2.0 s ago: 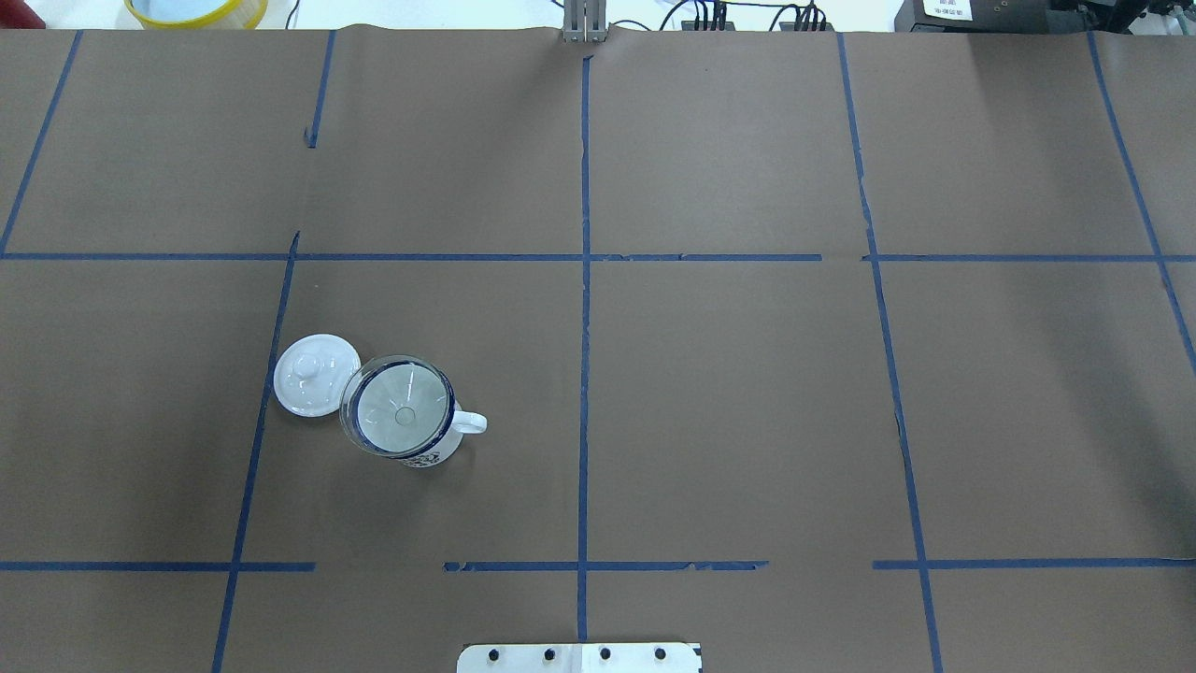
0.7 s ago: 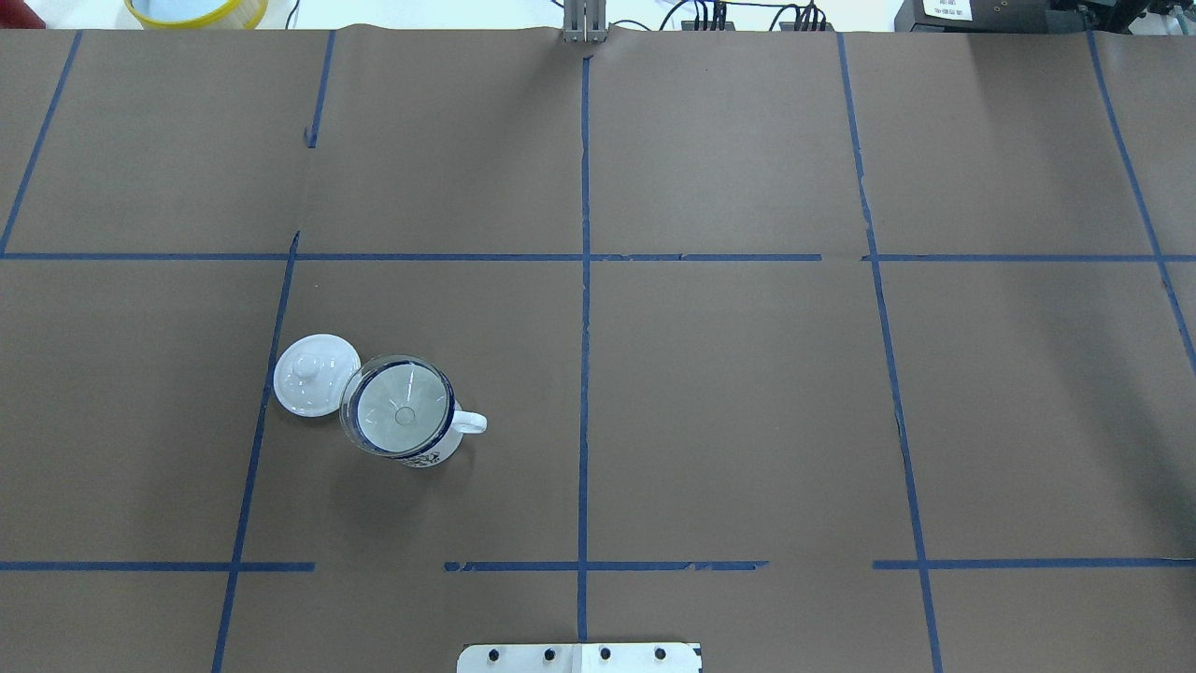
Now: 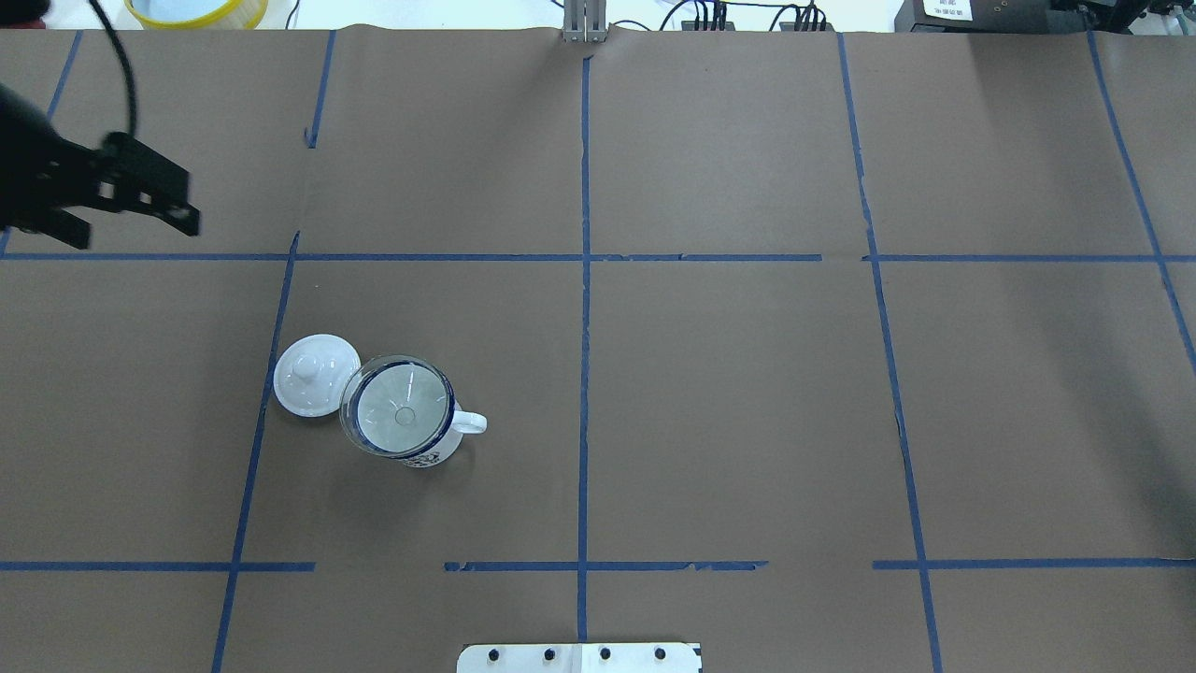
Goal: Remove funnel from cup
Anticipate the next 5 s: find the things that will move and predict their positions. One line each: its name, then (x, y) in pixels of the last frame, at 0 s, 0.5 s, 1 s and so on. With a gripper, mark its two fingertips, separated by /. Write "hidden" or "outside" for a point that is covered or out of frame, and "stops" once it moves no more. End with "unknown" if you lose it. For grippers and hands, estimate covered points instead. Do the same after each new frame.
clear glass funnel: (398, 408) (398, 408) (398, 408) (398, 408) (398, 408) (398, 407) (397, 405) (372, 395) (324, 338) (347, 253) (380, 173)
robot's left gripper: (87, 236)/(189, 225) (279, 325)/(375, 312) (377, 367)/(460, 361) (395, 393)/(472, 391) (405, 405)/(469, 403) (422, 404)/(464, 403) (438, 403)/(454, 402) (432, 392)/(436, 392) (377, 324)/(381, 323) (395, 221)/(399, 219) (414, 118)/(416, 116)

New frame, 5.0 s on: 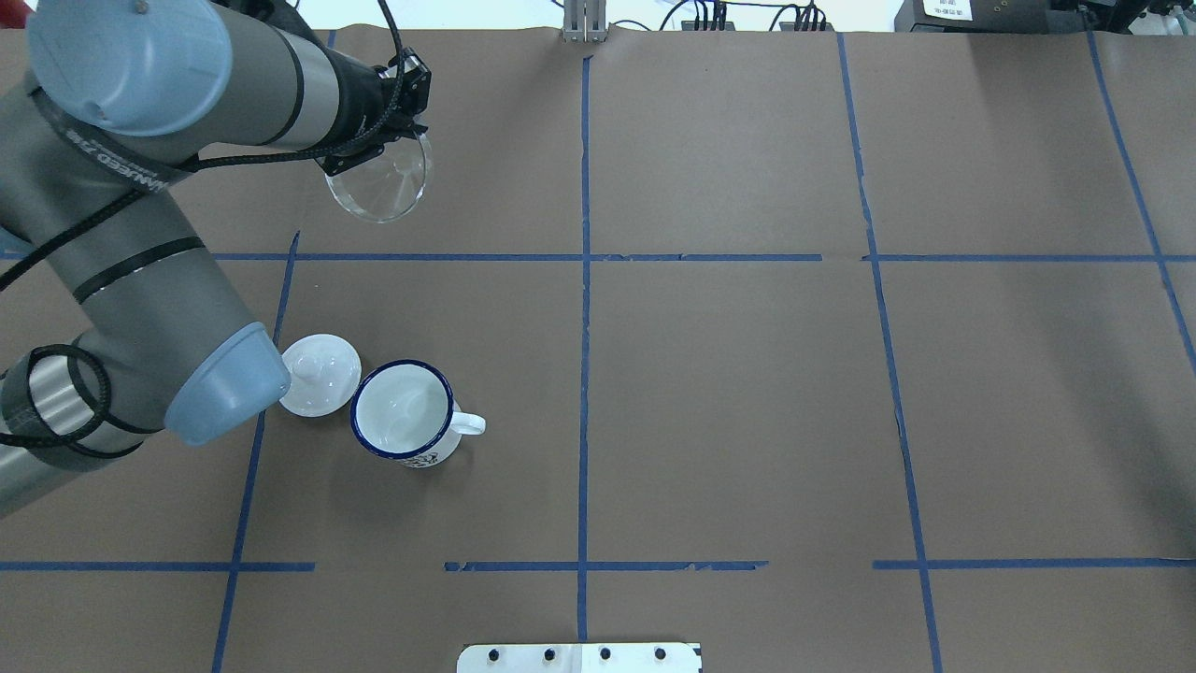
clear glass funnel: (379, 176) (386, 144) (399, 170) (402, 189) stops
robot's left gripper: (415, 126)/(417, 124) (398, 86)/(400, 83) (407, 124)/(408, 121) (409, 146)/(410, 144) (396, 157)/(401, 137) (381, 182)/(401, 126) (373, 183)/(410, 131) (315, 225)/(376, 188) (256, 278)/(331, 266) (267, 374)/(336, 365) (278, 396)/(345, 387)

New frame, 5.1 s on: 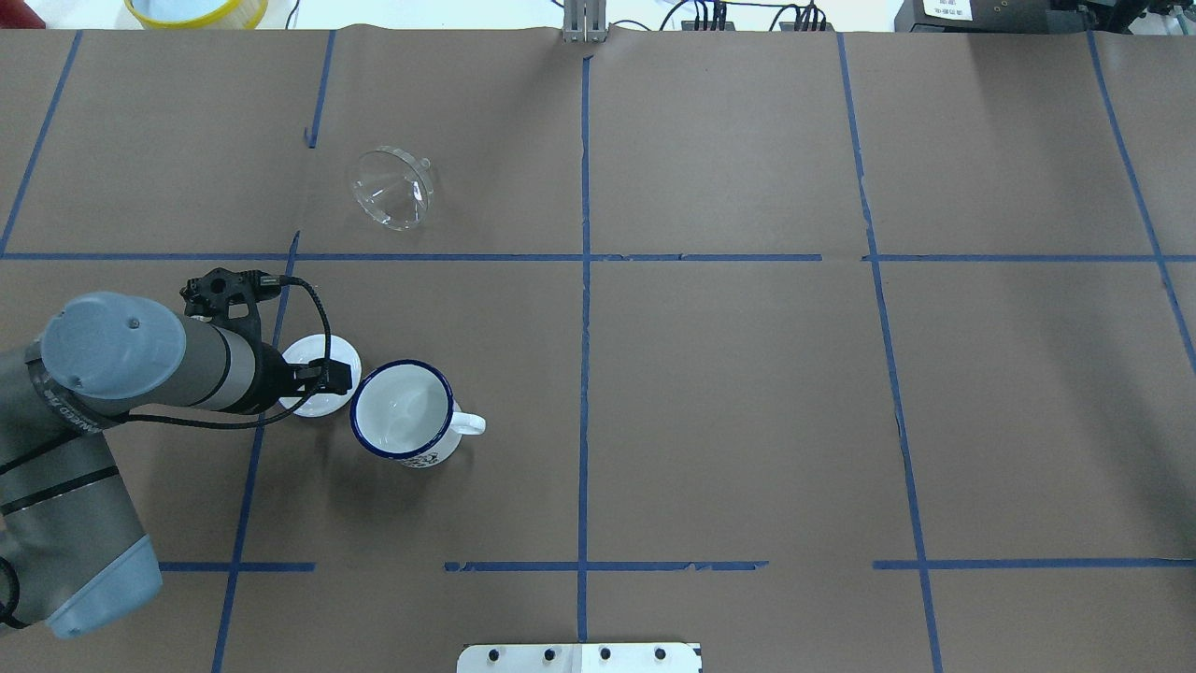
white round lid: (318, 374) (318, 374) (318, 374) (318, 374) (318, 374) (318, 374) (318, 373) (302, 350) (284, 309) (320, 324) (381, 388)
robot's left gripper: (276, 396)/(343, 387) (283, 391)/(347, 386) (275, 370)/(338, 368) (273, 361)/(334, 361) (280, 362)/(332, 361) (285, 363)/(330, 363) (287, 363)/(329, 363) (286, 345)/(314, 345) (229, 269)/(262, 267) (294, 311)/(328, 305) (356, 374)/(389, 366)

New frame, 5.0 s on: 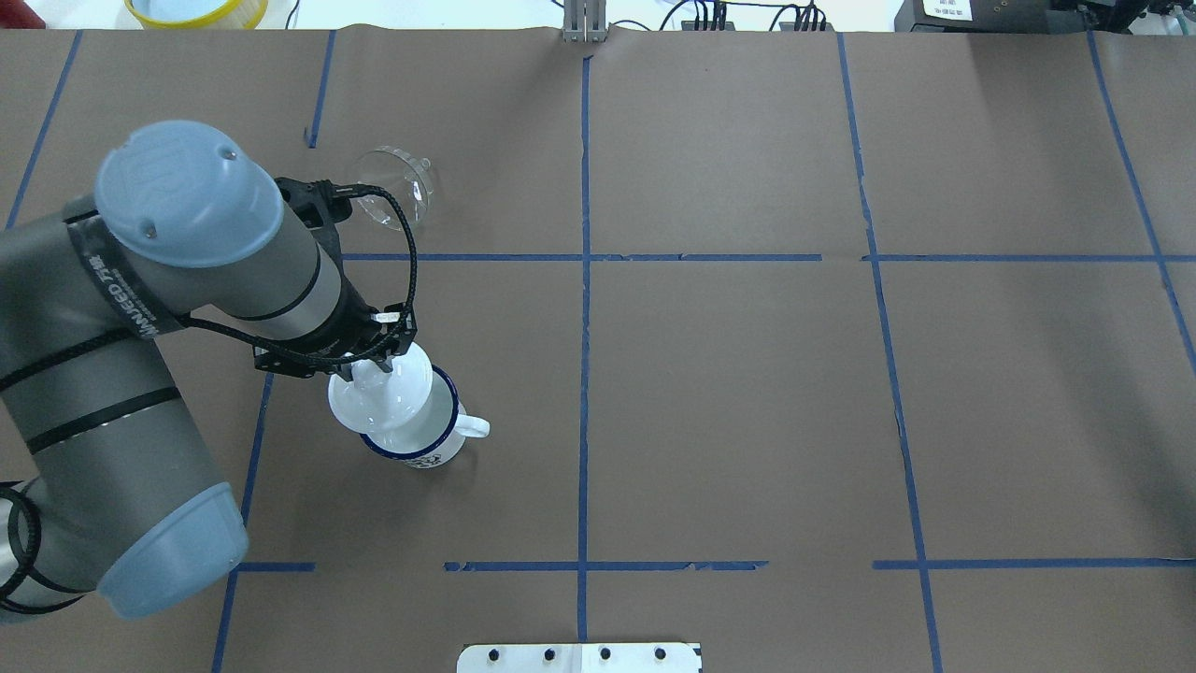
white round lid: (379, 387) (397, 401) (400, 404) stops
robot's left gripper: (352, 370)/(385, 363) (374, 387)/(405, 379) (375, 387)/(406, 380) (370, 387)/(412, 377) (343, 380)/(428, 363) (295, 284)/(382, 278) (116, 141)/(210, 147) outside outside outside outside

